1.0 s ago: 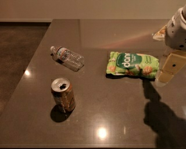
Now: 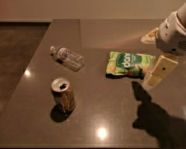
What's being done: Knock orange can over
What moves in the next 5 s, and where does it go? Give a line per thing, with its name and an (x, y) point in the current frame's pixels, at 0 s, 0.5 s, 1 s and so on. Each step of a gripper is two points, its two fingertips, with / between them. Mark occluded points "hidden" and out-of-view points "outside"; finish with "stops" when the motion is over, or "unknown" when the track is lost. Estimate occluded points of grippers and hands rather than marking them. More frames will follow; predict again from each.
orange soda can: (63, 95) (63, 95) (63, 95) (63, 95) (63, 95) (67, 93) (76, 86) (86, 83) (90, 81) (87, 82) (83, 84)
robot gripper: (146, 88)/(142, 40) (120, 94)/(118, 46) (90, 105)/(91, 55) (73, 115)/(74, 64) (58, 112)/(60, 78) (59, 104)/(63, 79) (68, 94)/(73, 73) (80, 93)/(83, 73) (86, 93)/(88, 73) (84, 95)/(86, 75) (80, 97)/(82, 77)

